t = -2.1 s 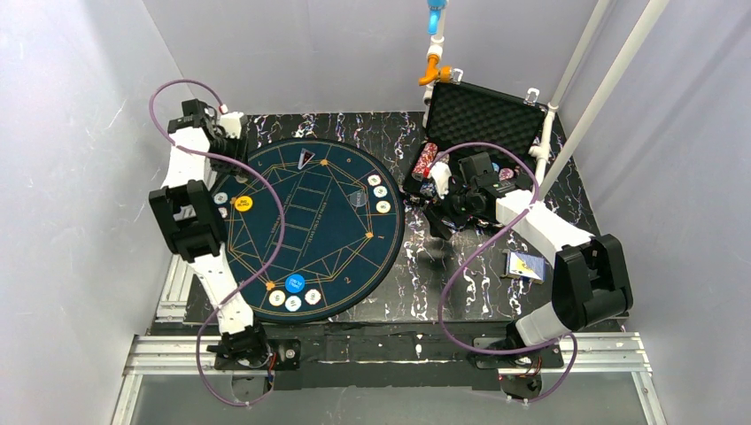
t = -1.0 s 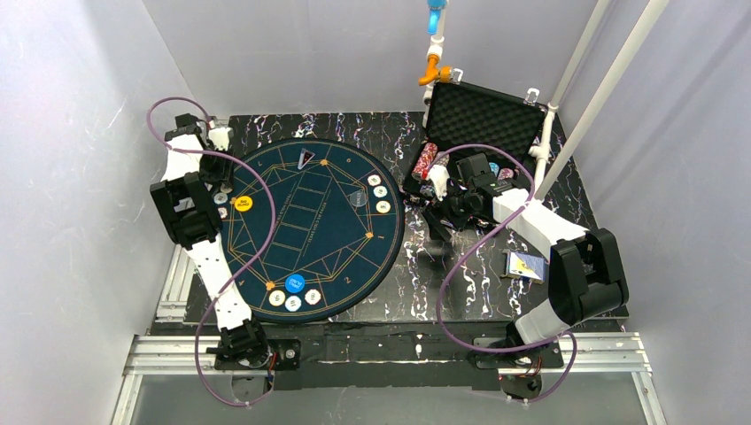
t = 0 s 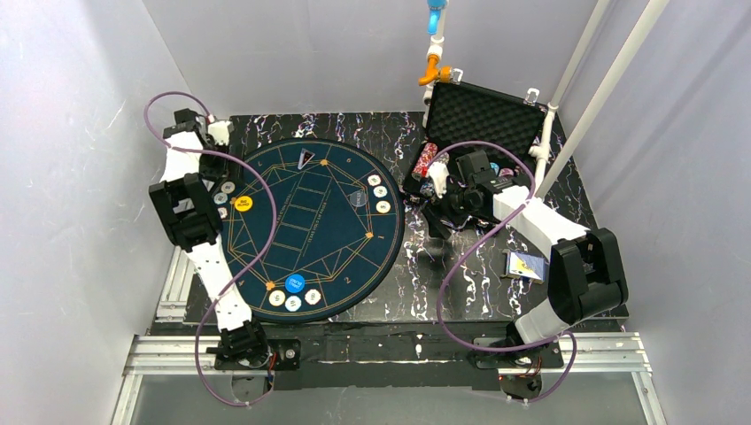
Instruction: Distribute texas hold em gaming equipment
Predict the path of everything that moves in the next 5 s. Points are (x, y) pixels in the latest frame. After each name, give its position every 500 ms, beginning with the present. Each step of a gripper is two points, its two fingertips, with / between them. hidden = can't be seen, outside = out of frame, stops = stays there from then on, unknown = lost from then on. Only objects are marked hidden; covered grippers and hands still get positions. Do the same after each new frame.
blue card deck in box: (526, 267) (526, 267) (526, 267) (526, 267) (525, 266) (504, 256) (483, 245) (462, 235) (428, 234) (407, 230) (402, 225)
left gripper: (217, 178)/(233, 178) (247, 186)/(263, 187) (306, 220)/(319, 225) (310, 224)/(329, 227) (314, 226)/(333, 227) (319, 229)/(333, 228) (324, 232)/(332, 230) (329, 236)/(332, 231) (358, 233)/(360, 222) (392, 231)/(394, 220) (395, 230)/(396, 220)
right gripper: (433, 234)/(446, 237) (449, 232)/(463, 235) (482, 250)/(494, 248) (520, 269)/(532, 260) (523, 281)/(531, 260) (501, 270)/(510, 251) (480, 260)/(489, 241) (458, 249)/(468, 231) (425, 247)/(434, 228) (407, 243)/(415, 224) (416, 233)/(420, 215)

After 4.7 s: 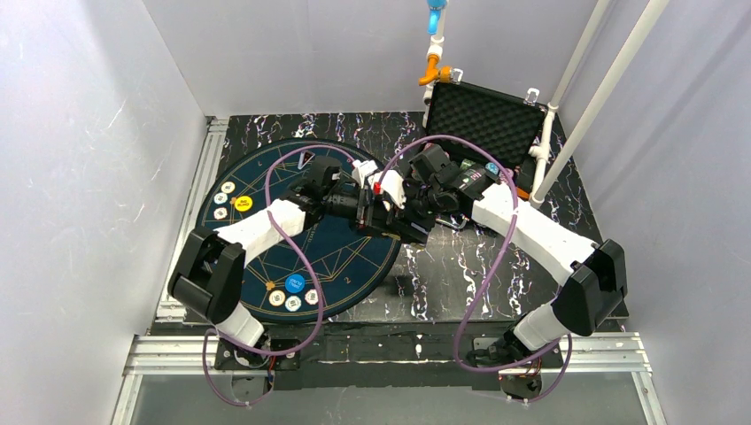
blue card deck in box: (405, 229) (400, 222) (396, 216) (394, 204) (395, 196) (395, 191) (395, 192) (397, 199) (398, 204) stops
left gripper: (397, 236)/(399, 225) (394, 226)/(395, 217) (390, 216)/(391, 209) (389, 202)/(389, 197) (391, 195)/(391, 189) (392, 191)/(392, 186) (393, 195)/(393, 189) (395, 201)/(395, 195) (397, 206)/(397, 200) stops
right gripper: (405, 242)/(413, 223) (422, 227)/(425, 210) (439, 213)/(437, 196) (428, 205)/(427, 192) (412, 202)/(414, 192) (404, 200)/(407, 190) (404, 200)/(407, 192) (405, 206)/(408, 199) stops

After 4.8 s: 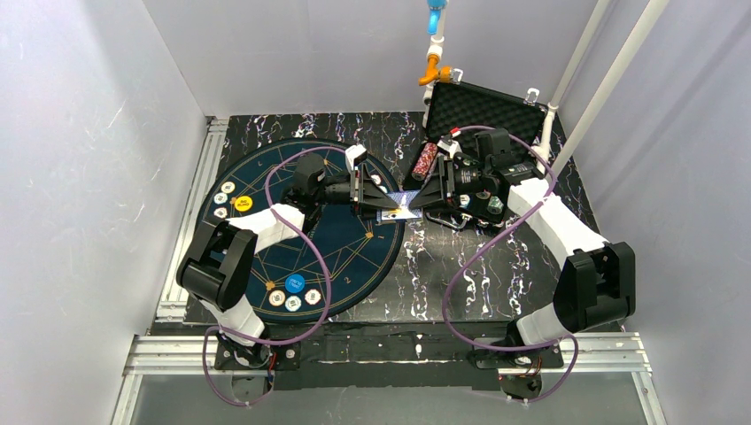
blue card deck in box: (400, 207) (401, 207) (401, 208) (401, 208) (402, 210) (401, 215) (402, 219) stops
left gripper: (399, 208)/(399, 202) (399, 209)/(399, 203) (400, 210)/(400, 204) (400, 210)/(400, 204) (400, 213)/(400, 208) (398, 217)/(398, 212) (396, 220)/(396, 214) (393, 222)/(394, 216) (393, 220)/(394, 214) stops
right gripper: (408, 208)/(411, 203) (410, 207)/(412, 203) (411, 207)/(414, 202) (412, 207)/(414, 202) (414, 206)/(416, 200) (416, 210)/(421, 201) (412, 225)/(420, 210) (405, 239)/(413, 221) stops

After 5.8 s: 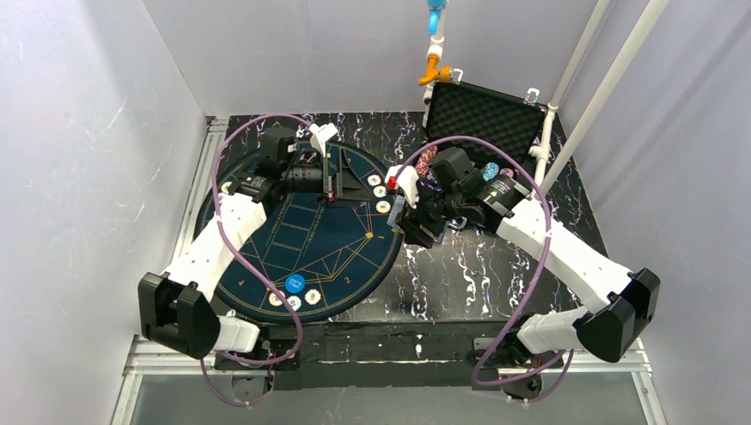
blue-backed playing card: (407, 217) (406, 222) (403, 223) (401, 222) (398, 221) (396, 220) stops
left gripper: (371, 202)/(373, 195) (390, 222)/(394, 212) (388, 224)/(392, 215) (383, 215)/(386, 210) (380, 215)/(383, 210) (379, 215)/(382, 210) (380, 213)/(383, 208) (380, 211)/(384, 206) (382, 216)/(386, 210) (379, 214)/(382, 209) (375, 213)/(378, 208)

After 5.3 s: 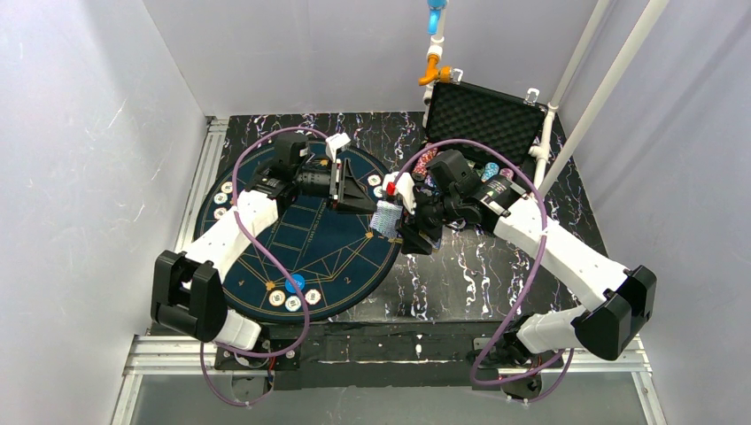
left gripper: (373, 212)/(375, 208) (374, 214)/(377, 209) (377, 218)/(379, 213) (380, 222)/(383, 216) (384, 225)/(388, 218) (387, 229)/(392, 221) (387, 230)/(393, 221) (383, 225)/(388, 218) (385, 223)/(391, 216) (387, 227)/(394, 218) (379, 222)/(383, 215)

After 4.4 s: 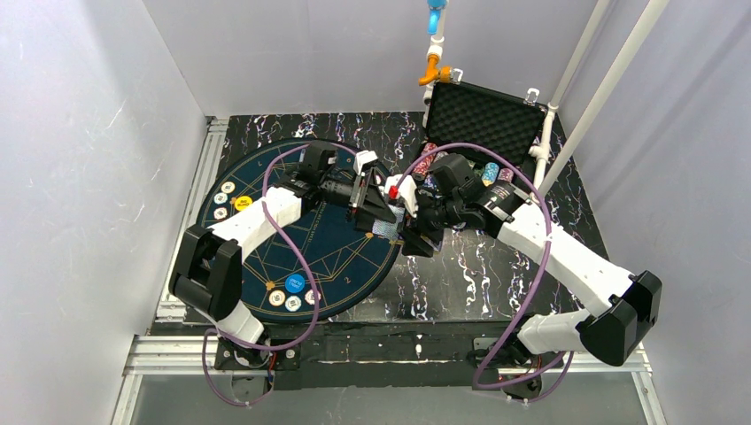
left gripper: (390, 228)/(397, 218) (380, 224)/(385, 215) (378, 220)/(380, 216) (386, 225)/(390, 221) (389, 226)/(394, 220) (386, 230)/(392, 221) (381, 226)/(386, 217) (379, 222)/(383, 215) (376, 220)/(379, 216) (372, 220)/(374, 217) (364, 215)/(366, 211)

